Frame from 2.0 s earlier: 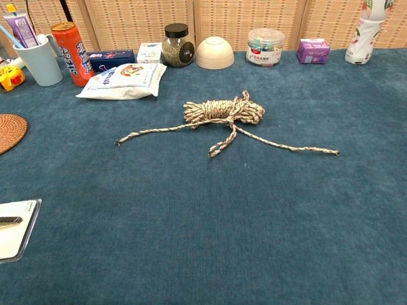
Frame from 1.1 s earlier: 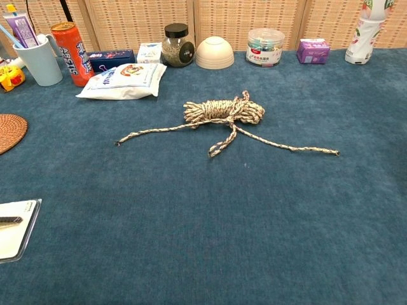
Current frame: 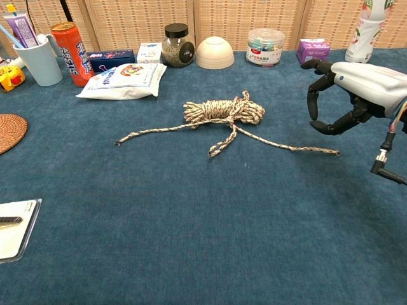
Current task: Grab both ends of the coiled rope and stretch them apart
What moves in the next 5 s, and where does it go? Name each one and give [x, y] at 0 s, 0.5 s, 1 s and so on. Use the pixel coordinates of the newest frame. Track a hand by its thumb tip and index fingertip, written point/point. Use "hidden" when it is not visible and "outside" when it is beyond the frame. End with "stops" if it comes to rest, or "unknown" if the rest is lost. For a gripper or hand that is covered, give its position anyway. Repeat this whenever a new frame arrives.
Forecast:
right robot hand: [312, 123]/[315, 118] [308, 133]/[293, 89] [291, 133]/[286, 112] [273, 145]/[269, 126] [279, 147]/[278, 132] [288, 145]/[288, 130] [291, 140]/[291, 129] [281, 136]/[281, 128] [278, 136]/[277, 130] stops

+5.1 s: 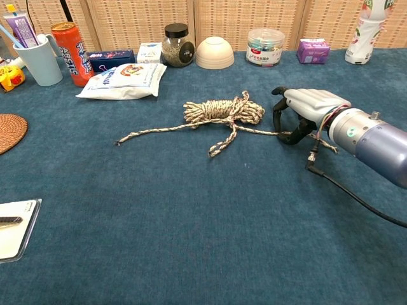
left robot hand: outside outside outside outside outside [12, 96]/[31, 63] [67, 116]/[82, 88] [100, 121]/[108, 105] [117, 125]/[123, 114] [136, 130]/[140, 121] [147, 137]/[150, 129]
right robot hand: [279, 135]/[279, 131] [279, 135]/[279, 131] [277, 133]/[277, 129] [278, 129]/[278, 125] [280, 126]/[279, 122] [283, 128]/[282, 124] [284, 131]/[283, 127] [285, 133]/[284, 129] [287, 134]/[286, 130] [290, 134]/[289, 130] [293, 135]/[292, 131]

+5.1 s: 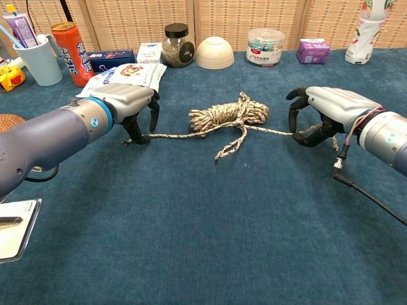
coiled beige rope: [230, 119] [230, 119] [231, 119] [231, 119] [231, 119] [228, 118] [219, 120] [214, 121] [213, 120] [216, 118] [217, 118]
left robot hand: [149, 139]/[152, 130] [150, 139]/[152, 132] [150, 139]/[151, 134] [150, 140]/[152, 135] [147, 130]/[149, 126] [130, 112]/[132, 108] [105, 99]/[107, 94] [77, 91]/[79, 86] [44, 80]/[46, 74] outside outside
right robot hand: [294, 135]/[293, 132] [294, 136]/[293, 132] [295, 137]/[295, 133] [296, 138]/[295, 134] [298, 133]/[297, 130] [307, 123]/[306, 119] [323, 115]/[322, 111] [340, 109]/[339, 105] [356, 104]/[356, 100] [368, 102]/[367, 98] [379, 101]/[378, 97]

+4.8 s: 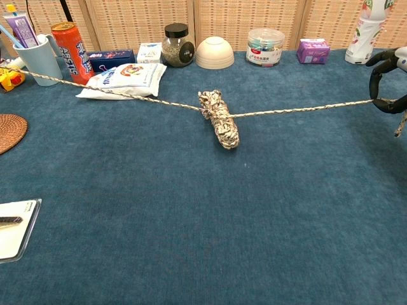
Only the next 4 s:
coiled beige rope: [218, 117] [216, 119] [209, 121] stops
left robot hand: outside outside outside [0, 37]/[3, 32] [70, 48]/[75, 32] [110, 68]/[127, 10] [69, 62]/[79, 0] outside outside
right robot hand: [374, 102]/[373, 98] [387, 99]/[386, 95] [397, 97]/[396, 93] [366, 86]/[365, 82] [326, 82]/[326, 70] [309, 86]/[308, 36] [370, 85]/[362, 21] [406, 86]/[405, 27] outside

